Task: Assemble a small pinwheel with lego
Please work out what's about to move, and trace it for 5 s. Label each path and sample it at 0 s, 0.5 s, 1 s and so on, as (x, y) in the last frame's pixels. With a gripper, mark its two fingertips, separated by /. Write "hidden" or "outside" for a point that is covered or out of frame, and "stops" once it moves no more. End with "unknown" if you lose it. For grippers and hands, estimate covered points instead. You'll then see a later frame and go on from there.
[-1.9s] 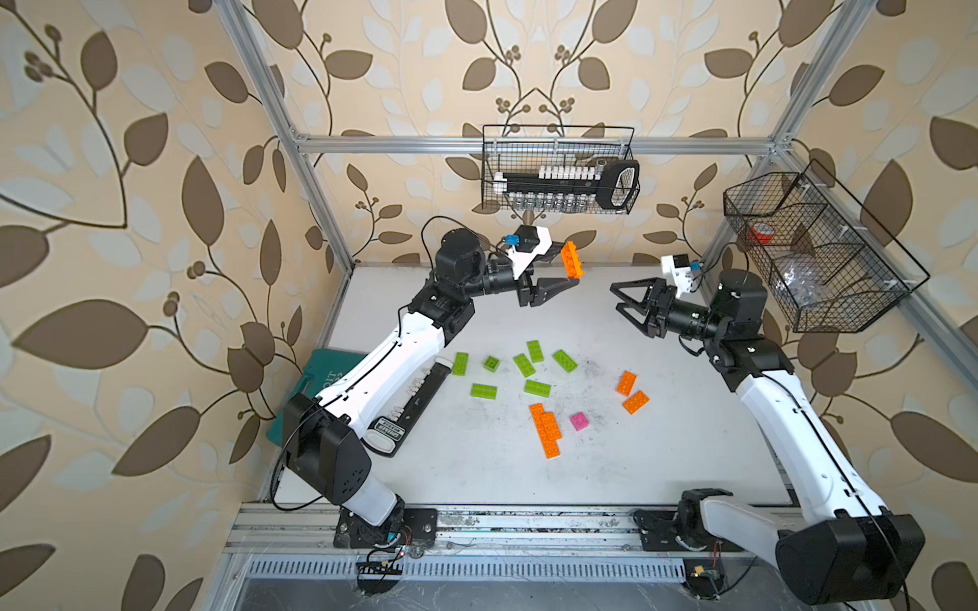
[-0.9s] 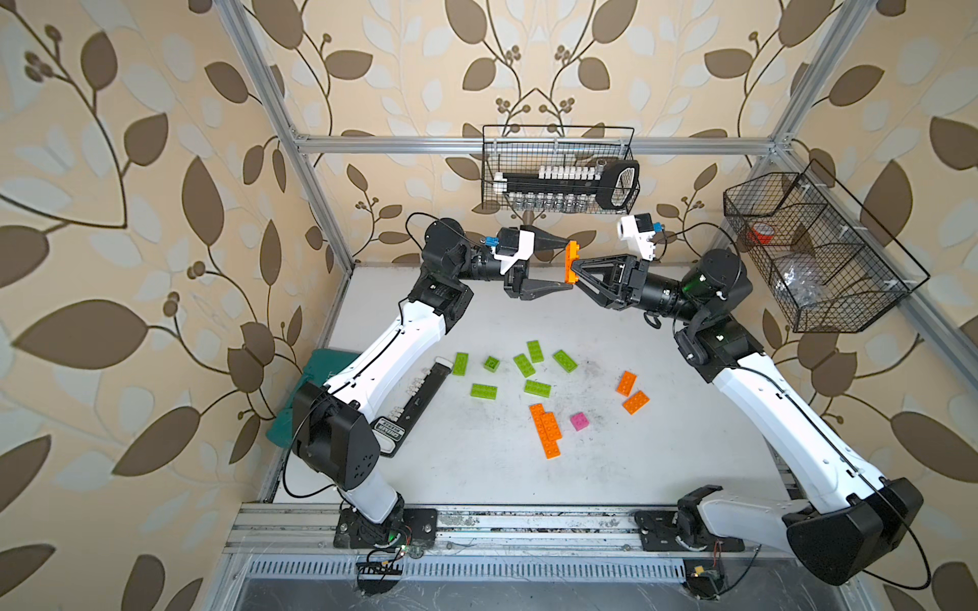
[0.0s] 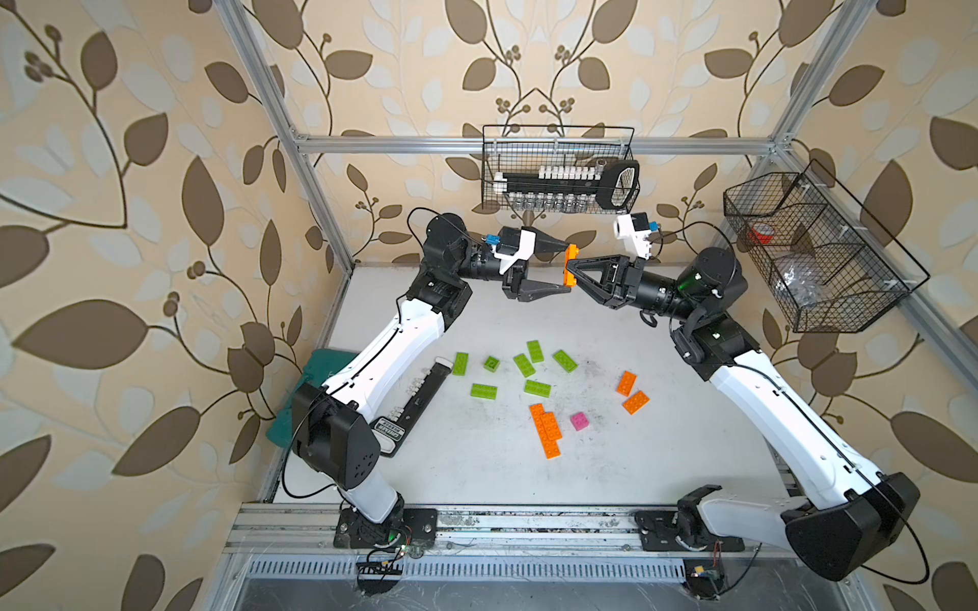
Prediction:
orange lego brick: (570, 267) (588, 307) (601, 396) (611, 440) (612, 441) (611, 441) (605, 441) (602, 437) (604, 437) hidden hidden
robot's left gripper: (575, 251)/(571, 288) (559, 282)/(571, 326) (486, 347)/(523, 349) (500, 410)/(540, 413) (501, 415)/(541, 414) (510, 416)/(550, 416) (511, 414)/(550, 412) (523, 426)/(557, 432) (515, 426)/(546, 430) stops
robot's right gripper: (567, 266)/(565, 270) (583, 297)/(587, 299) (598, 396)/(607, 396) (608, 439)/(617, 439) (609, 439)/(619, 440) (599, 441)/(621, 445) (585, 442)/(605, 447) (591, 438)/(602, 438) stops

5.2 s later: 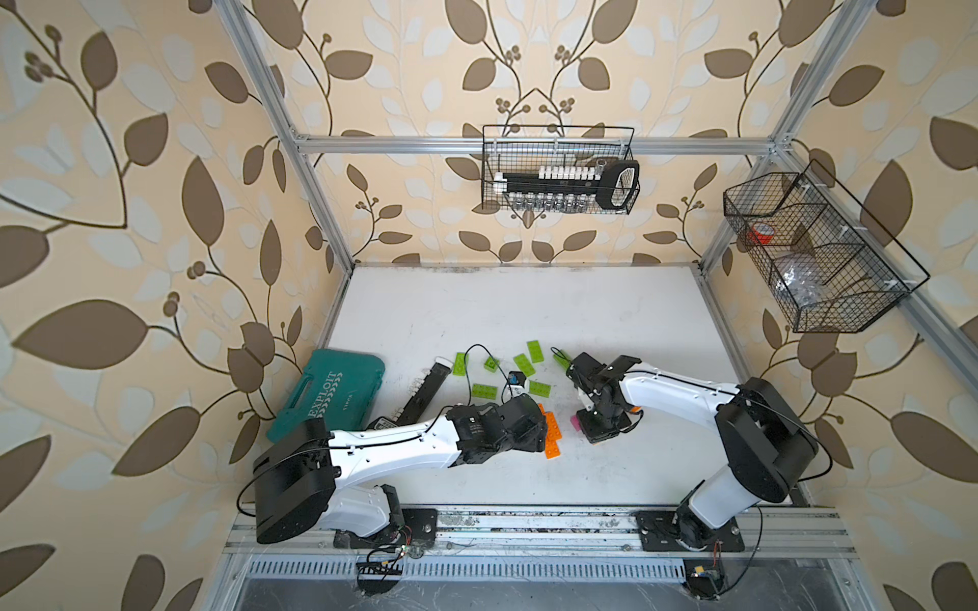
robot's left gripper: (515, 425)/(546, 429) (514, 421)/(545, 425) (505, 391)/(534, 388) (476, 407)/(502, 397) stops
robot's right gripper: (595, 440)/(597, 439) (601, 436)/(602, 436) (578, 403)/(579, 403) (546, 405)/(546, 405) (544, 408)/(545, 408) stops

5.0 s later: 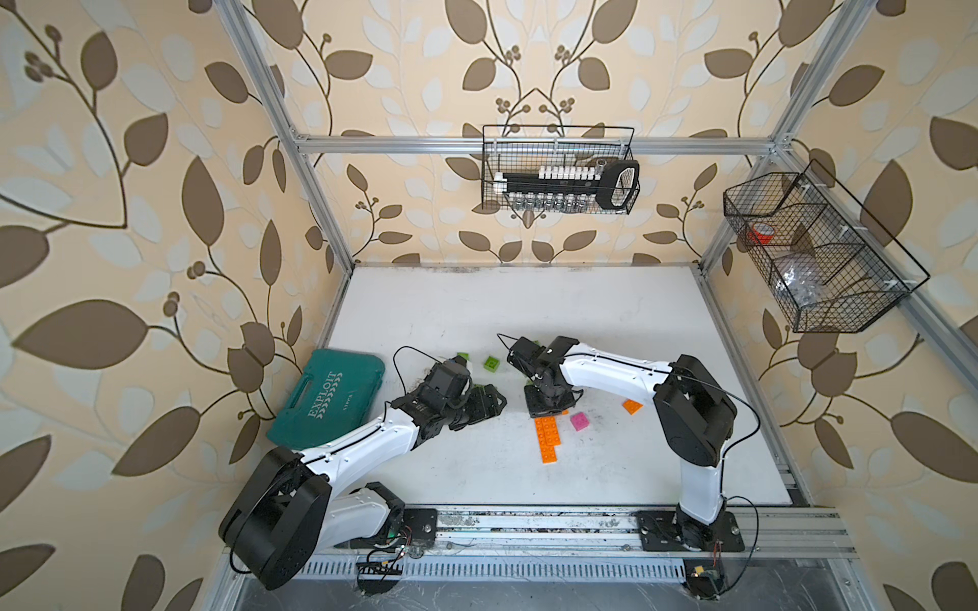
green lego brick: hidden hidden hidden (536, 388) (536, 388) (536, 388) (536, 390) (541, 385) (552, 373) hidden hidden
robot's left gripper: (478, 412)/(505, 402) (479, 410)/(506, 400) (480, 410)/(507, 400) (479, 412)/(506, 402) (486, 408)/(515, 399) (489, 405)/(519, 397) (480, 390)/(506, 379) (476, 385)/(501, 373) (476, 389)/(501, 378) (487, 394)/(517, 388) (540, 381)/(572, 386)
robot's right gripper: (546, 414)/(546, 414) (546, 415)/(546, 415) (546, 415)/(546, 415) (545, 415)/(545, 415) (550, 416)/(551, 416) (549, 416)/(557, 415) (532, 397)/(535, 396) (527, 395)/(530, 395) (542, 382)/(545, 381) (549, 371)/(557, 370) (615, 371)/(635, 379)

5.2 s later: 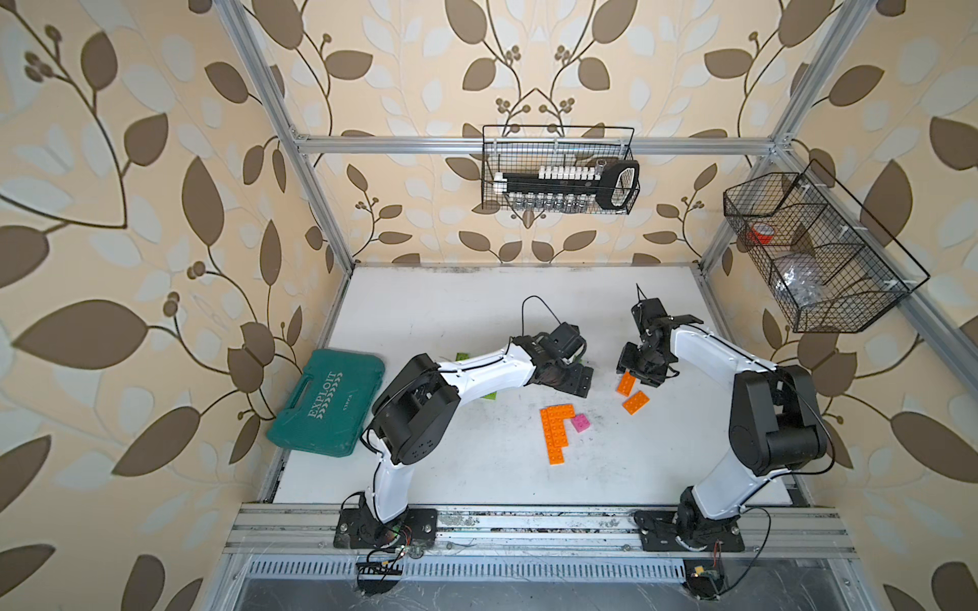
orange lego brick: (625, 383) (622, 384) (610, 390) (600, 392) (593, 394) hidden hidden hidden (566, 298) (571, 296) (576, 295)
robot's left gripper: (556, 378)/(590, 387) (572, 378)/(605, 392) (554, 388)/(587, 401) (555, 383)/(587, 394) (579, 385)/(606, 397) (584, 393)/(604, 404) (587, 395)/(598, 402) (545, 322)/(556, 321) (567, 301)/(572, 297) (576, 298)/(579, 295) (577, 298)/(581, 295)
robot's right gripper: (620, 372)/(640, 381) (617, 375)/(633, 384) (604, 384)/(613, 388) (603, 367)/(618, 376) (641, 370)/(654, 382) (643, 372)/(656, 383) (645, 370)/(658, 381) (607, 325)/(620, 338) (584, 279)/(584, 289) (574, 276)/(572, 284) (572, 277)/(571, 281)

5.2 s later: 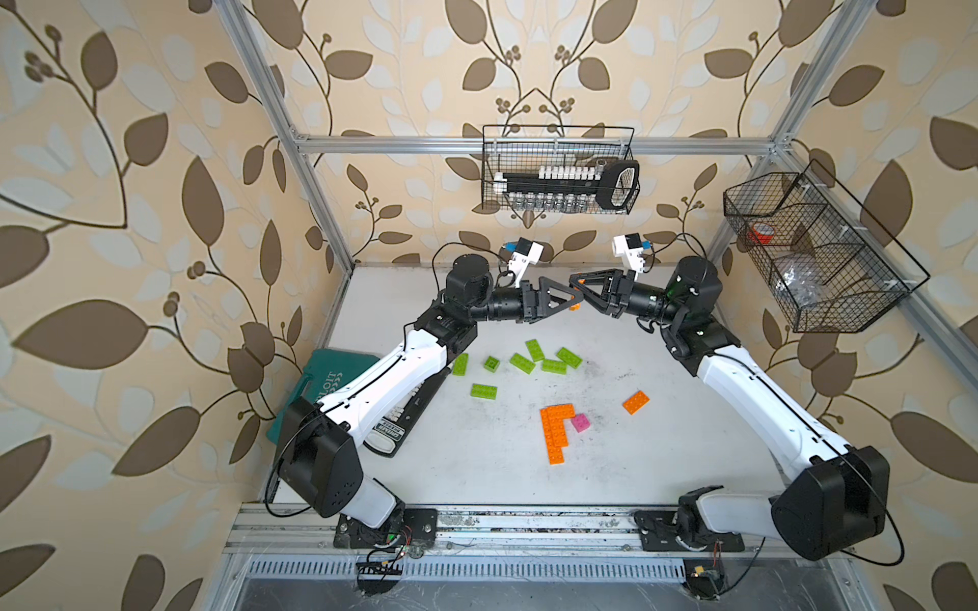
orange lego brick: (578, 295) (547, 371) (525, 421) (520, 427) (521, 428) (521, 429) hidden hidden hidden hidden hidden
robot's left gripper: (567, 303)/(581, 296) (461, 356)/(499, 348) (431, 410)/(468, 393) (431, 417)/(466, 399) (445, 428)/(475, 413) (468, 442)/(491, 431) (468, 437)/(489, 425) (467, 436)/(488, 424) (465, 435)/(486, 423) (480, 412)/(506, 407) (486, 415)/(512, 414)
robot's right gripper: (571, 280)/(570, 284) (529, 355)/(538, 355) (514, 420)/(523, 418) (512, 422)/(524, 418) (514, 422)/(526, 419) (529, 429)/(532, 428) (528, 433)/(531, 432) (528, 434)/(532, 433) (530, 434)/(531, 434) (539, 413)/(540, 413) (544, 415)/(544, 415)

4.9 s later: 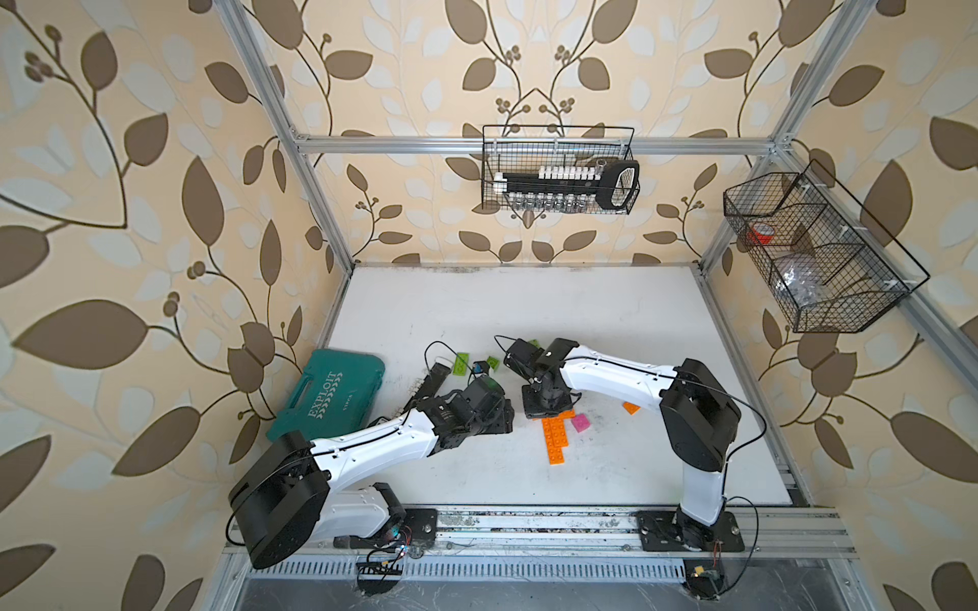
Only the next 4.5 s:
robot's left gripper: (486, 415)/(512, 414) (485, 414)/(512, 413) (485, 414)/(511, 414) (484, 415)/(511, 414) (480, 411)/(507, 409) (479, 411)/(506, 409) (488, 397)/(516, 397) (553, 389)/(580, 403) (607, 393)/(632, 416) (622, 393)/(642, 415)
robot's right gripper: (542, 414)/(543, 414) (547, 416)/(547, 416) (548, 416)/(548, 416) (548, 415)/(548, 415) (548, 415)/(548, 415) (547, 415)/(551, 415) (552, 398)/(561, 399) (627, 395)/(641, 402) (646, 392)/(663, 404) (665, 386)/(678, 401)

